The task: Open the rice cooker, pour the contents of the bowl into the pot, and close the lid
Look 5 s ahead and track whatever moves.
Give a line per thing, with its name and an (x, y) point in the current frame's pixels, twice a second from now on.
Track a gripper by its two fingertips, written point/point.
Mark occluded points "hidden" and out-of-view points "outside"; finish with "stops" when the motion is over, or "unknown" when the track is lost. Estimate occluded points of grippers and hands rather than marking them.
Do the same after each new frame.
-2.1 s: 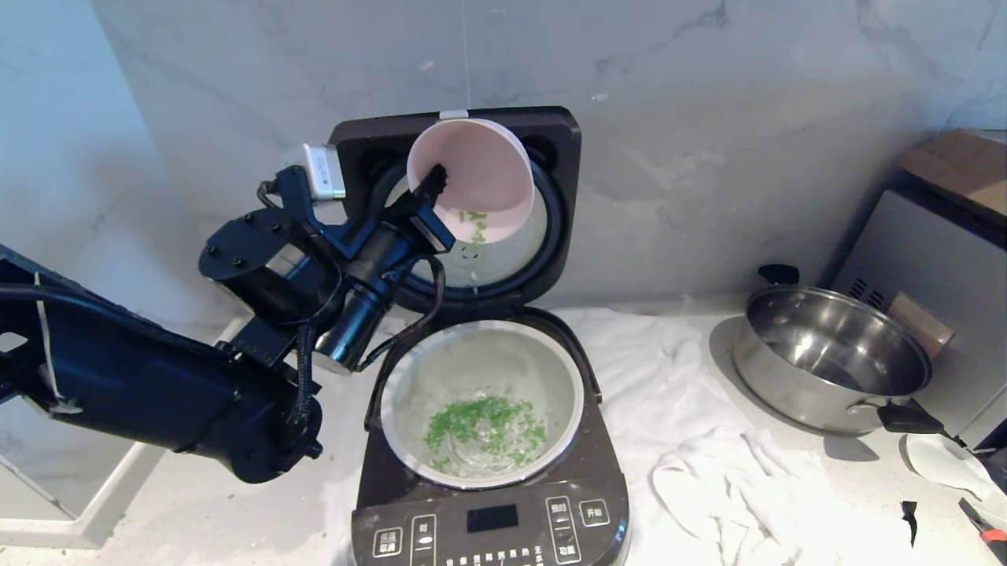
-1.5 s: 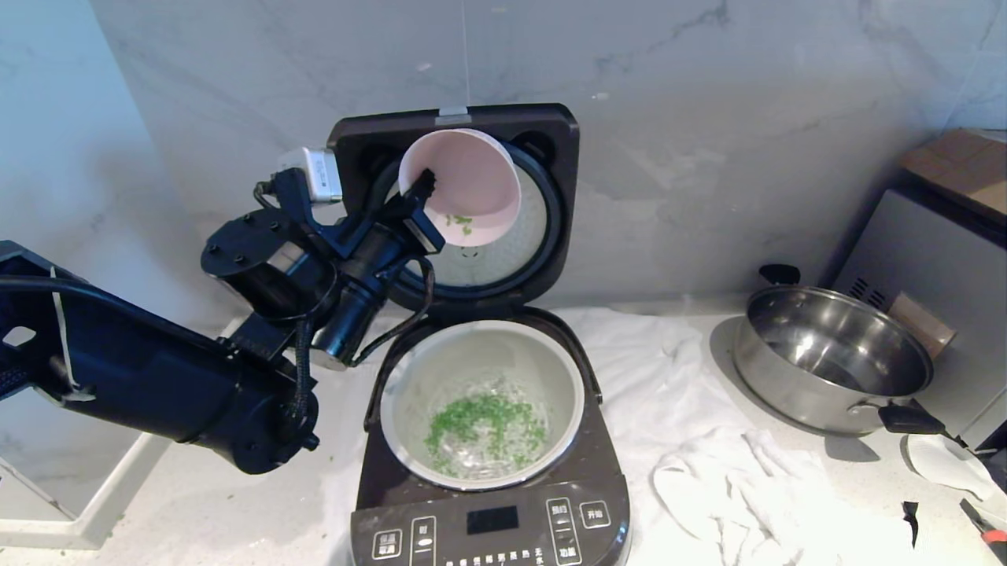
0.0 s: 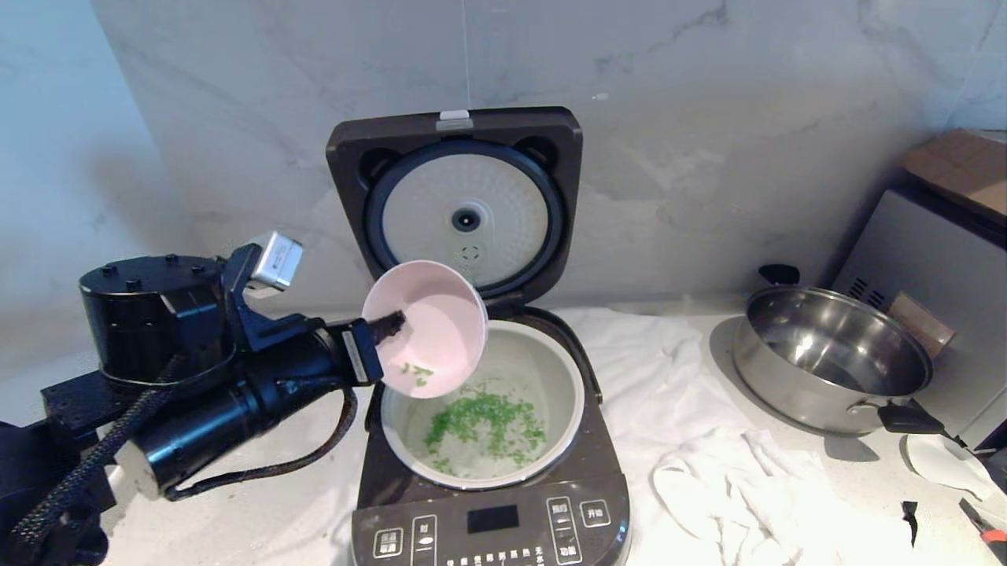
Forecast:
pink bowl: (425, 329) (382, 410) (326, 424) (263, 431) (170, 488) (135, 537) (121, 563) (103, 564) (97, 563) stops
robot's left gripper: (393, 319)/(396, 319) (352, 400)/(355, 400) (305, 433)/(308, 433) (241, 425)/(245, 424) (129, 481)/(133, 479) outside outside outside outside outside outside/(74, 559)

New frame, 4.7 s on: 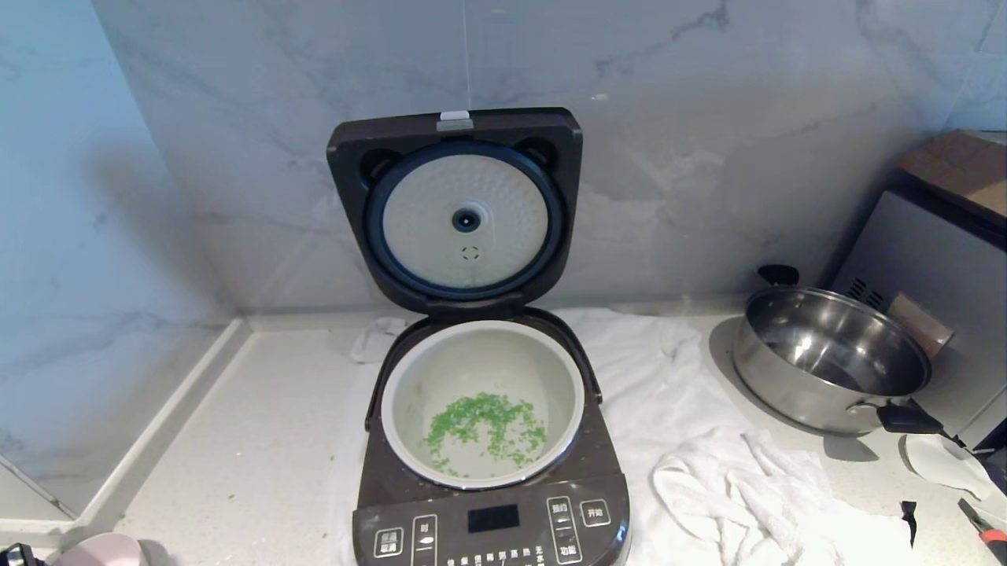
robot's left gripper: outside outside/(98, 551) outside/(175, 552) (163, 546)/(254, 508) (240, 431)/(287, 416) (290, 358)/(293, 357) (291, 245)/(294, 243) (296, 123)/(299, 121) (338, 100)/(340, 98) (374, 93)/(376, 91) (371, 80)/(373, 79)

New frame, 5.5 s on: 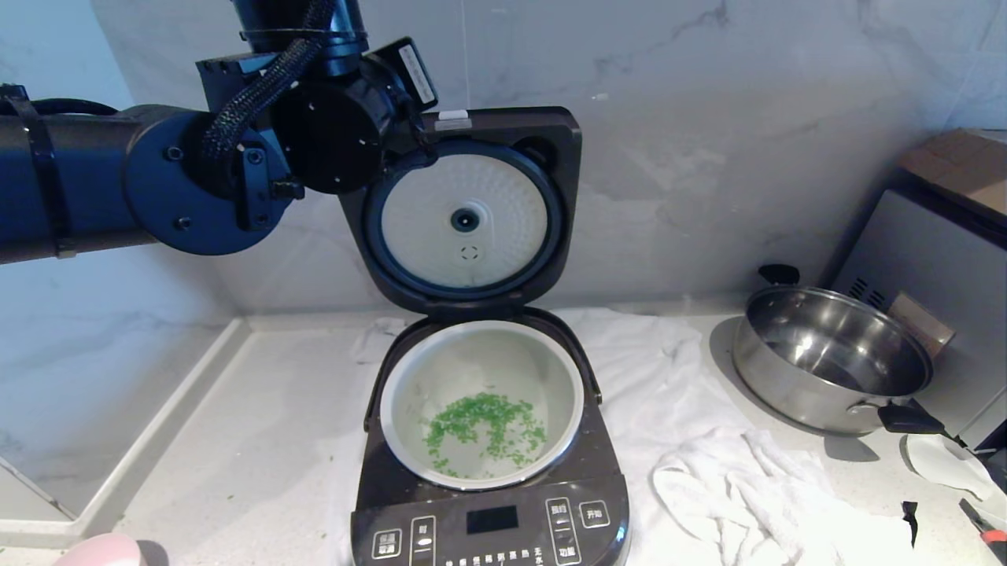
brown rice cooker lid: (459, 211) (459, 211) (459, 211) (459, 211) (462, 222) (466, 236) (472, 264) (476, 299) (481, 340) (485, 373) (486, 388)
robot's left gripper: (377, 80)/(380, 79) (372, 95)/(375, 94) (360, 106)/(364, 105) (373, 95)/(376, 95) (377, 127)/(380, 127) (375, 171)/(379, 171) (343, 222)/(347, 223) (337, 280)/(341, 280) (375, 351)/(379, 352) (377, 419)/(380, 420) (404, 445)/(407, 446)

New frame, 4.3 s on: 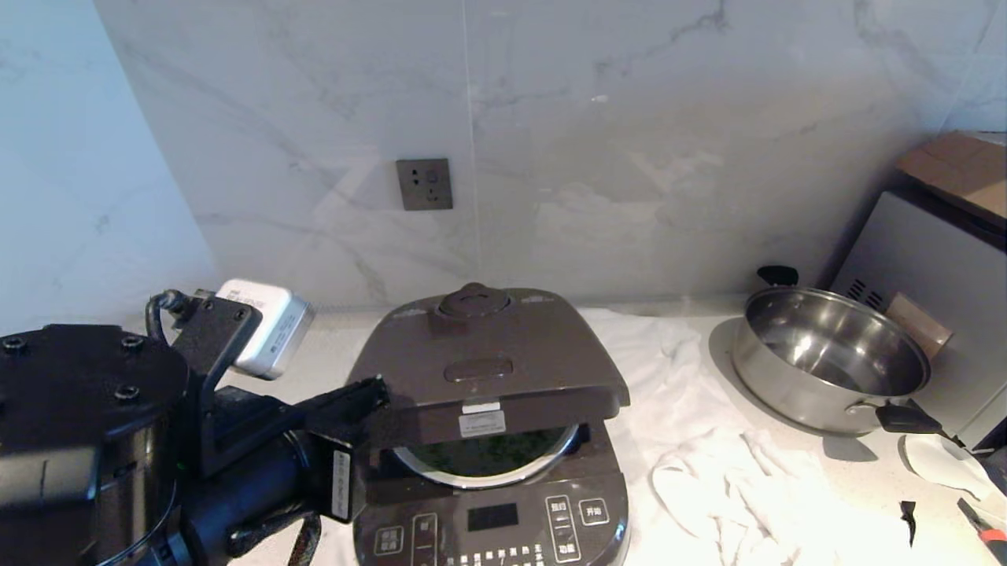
brown rice cooker lid: (485, 368) (486, 383) (487, 394) (488, 400) stops
robot's left gripper: (379, 398)/(382, 399) (391, 439)/(394, 440) (415, 456)/(419, 457) (426, 466)/(429, 467) (433, 463)/(436, 464) (432, 376)/(435, 376) (359, 343)/(363, 343) (233, 320)/(236, 320) (6, 314)/(11, 314) outside outside

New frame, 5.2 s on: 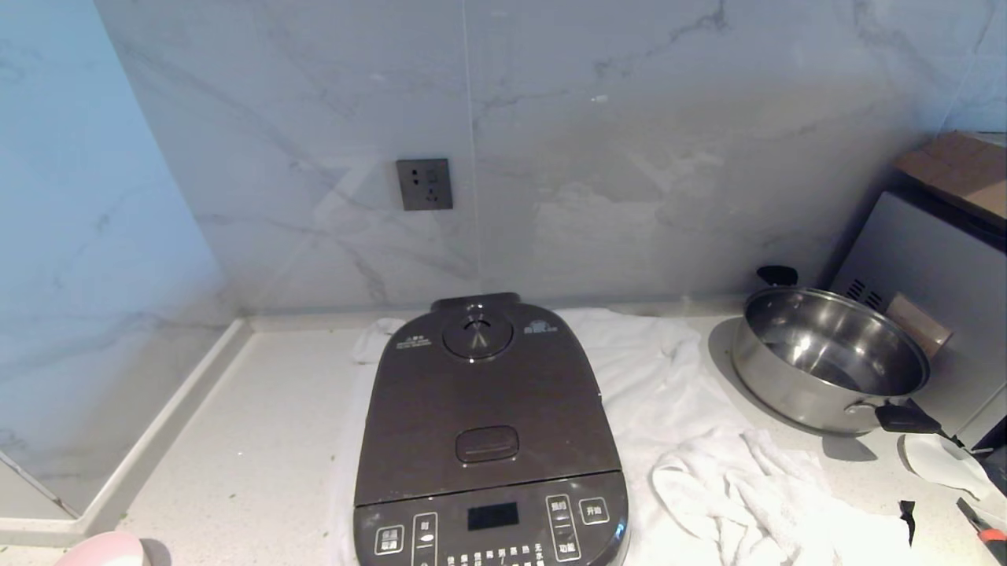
robot's right gripper: outside outside outside outside outside outside outside outside outside (955, 361)/(955, 360) (733, 466)/(734, 465)

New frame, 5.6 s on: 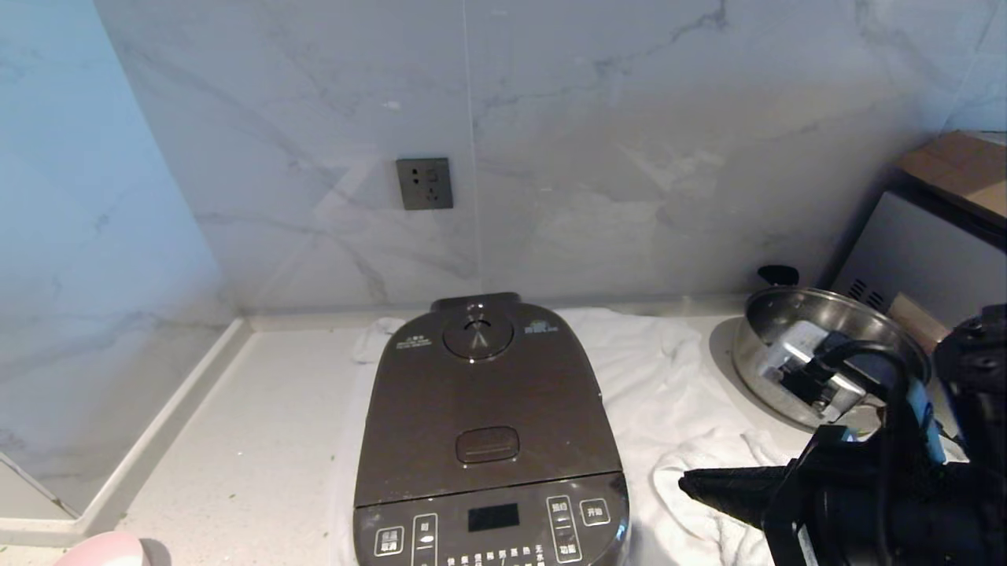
robot's right gripper: (682, 487)/(683, 485) (631, 494)/(633, 492) (589, 494)/(591, 493) (580, 504)/(581, 502) (568, 507)/(569, 506) (569, 517)/(570, 516) (569, 509)/(570, 508) (580, 515)/(581, 514) (586, 523)/(587, 521) (575, 489)/(577, 487) (625, 409)/(626, 407)

